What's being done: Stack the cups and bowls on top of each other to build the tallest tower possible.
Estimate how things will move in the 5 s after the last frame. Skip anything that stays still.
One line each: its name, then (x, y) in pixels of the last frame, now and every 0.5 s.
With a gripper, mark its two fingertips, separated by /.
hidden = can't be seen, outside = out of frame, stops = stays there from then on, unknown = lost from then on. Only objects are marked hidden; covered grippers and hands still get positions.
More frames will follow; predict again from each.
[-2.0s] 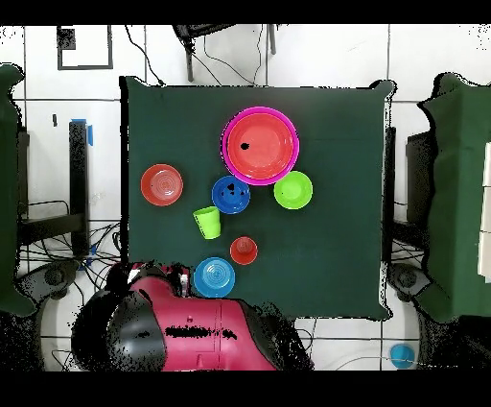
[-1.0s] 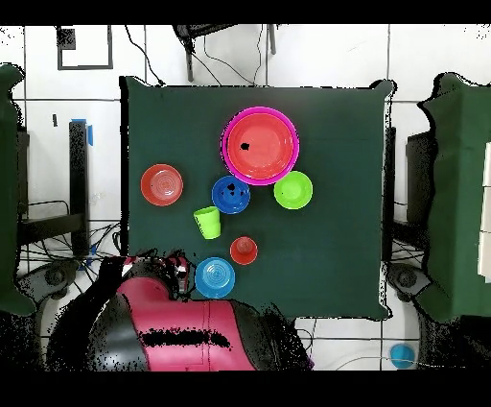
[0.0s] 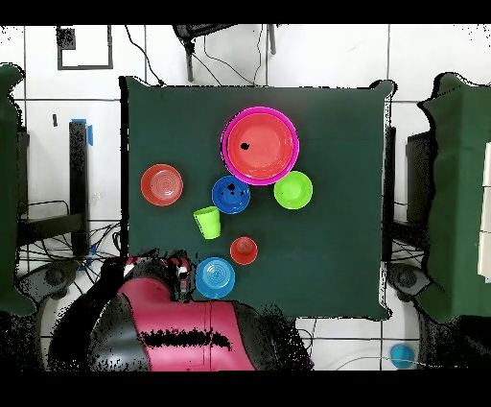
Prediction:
gripper: (157, 248)/(179, 249) (156, 250)/(178, 251) (156, 258)/(176, 258) (171, 248)/(190, 250) (179, 248)/(196, 250) (184, 254)/(200, 255) (188, 260)/(203, 261) (195, 248)/(210, 249) (197, 234)/(212, 235) (211, 229)/(226, 230) (222, 220)/(238, 222)

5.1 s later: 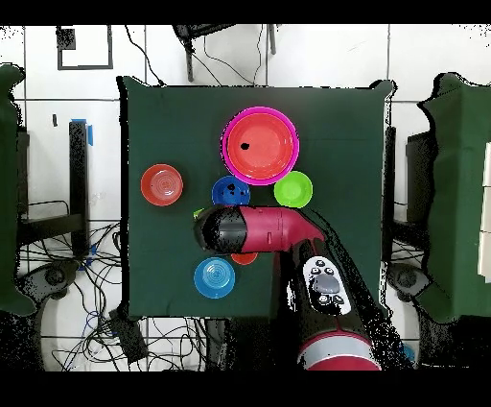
green cup: (208, 222) (208, 222) (207, 223) (201, 227) (190, 236) (183, 244) (182, 247) (183, 245) (184, 242) (185, 240) (187, 238)
gripper: (225, 219)/(241, 221) (226, 216)/(242, 218) (219, 213)/(233, 214) (211, 212)/(226, 213) (209, 209)/(224, 210) (208, 221)/(224, 222) (207, 238)/(223, 238) (197, 254)/(213, 254) (189, 274)/(205, 272) (189, 280)/(206, 278) (197, 276)/(213, 274)

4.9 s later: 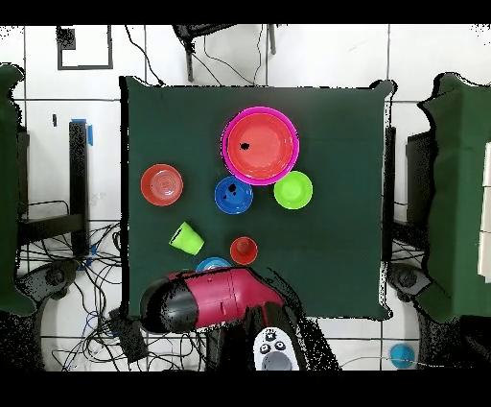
gripper: (190, 279)/(207, 278) (205, 269)/(220, 268) (209, 259)/(223, 257) (209, 253)/(223, 251) (210, 250)/(224, 248) (212, 258)/(227, 257) (216, 269)/(231, 268) (219, 274)/(234, 273) (221, 275)/(237, 274) (226, 279)/(242, 277) (225, 277)/(240, 275)

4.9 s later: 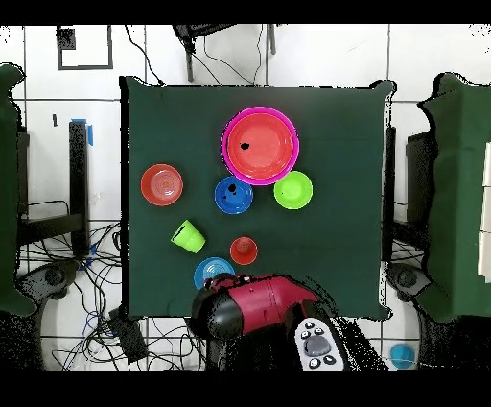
red cup: (244, 250) (244, 250) (244, 250) (244, 250) (244, 250) (244, 250) (244, 250) (244, 250) (244, 250) (246, 254) (246, 261)
gripper: (226, 278)/(241, 276) (216, 272)/(231, 269) (205, 263)/(219, 259) (205, 255)/(220, 252) (205, 251)/(220, 248) (209, 250)/(224, 247) (212, 253)/(227, 251) (221, 260)/(235, 258) (232, 262)/(247, 261) (234, 275)/(248, 272) (227, 278)/(241, 276)

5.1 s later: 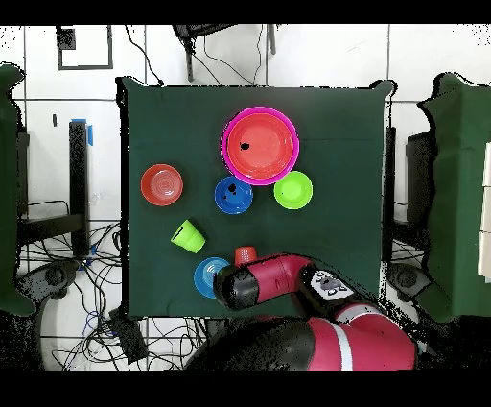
light blue bowl: (214, 277) (208, 278) (206, 278) (206, 277) (206, 277) (205, 277) (205, 277) (204, 276) (204, 273) (203, 273) (204, 267)
red cup: (246, 262) (242, 260) (249, 260) hidden hidden hidden hidden (316, 263) (335, 254) (340, 252) (338, 252)
gripper: (226, 278)/(240, 275) (220, 276)/(234, 274) (225, 273)/(225, 273) (224, 272)/(224, 272) (224, 272)/(224, 272) (223, 271)/(223, 271) (222, 271)/(222, 271) (222, 269)/(222, 269) (222, 269)/(222, 269) (222, 269)/(222, 269) (224, 263)/(224, 263)

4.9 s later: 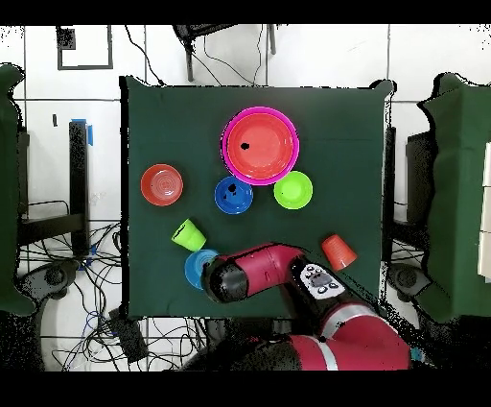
light blue bowl: (205, 270) (199, 256) (189, 239) (179, 232) (177, 228) (189, 222) (205, 215) (211, 207) (207, 193) (205, 176) (211, 161)
green cup: (189, 235) (199, 224) (212, 220) (213, 220) (212, 220) (211, 220) hidden (211, 220) stops
red cup: (339, 252) (335, 254) (327, 259) (320, 261) (319, 262) hidden hidden hidden (325, 260) stops
gripper: (223, 264)/(223, 264) (220, 250)/(220, 250) (215, 236)/(215, 236) (206, 230)/(206, 230) (206, 227)/(206, 227) (216, 220)/(216, 220) (233, 212)/(233, 212) (238, 201)/(238, 201) (232, 185)/(232, 185) (229, 169)/(229, 169) (236, 155)/(236, 155)

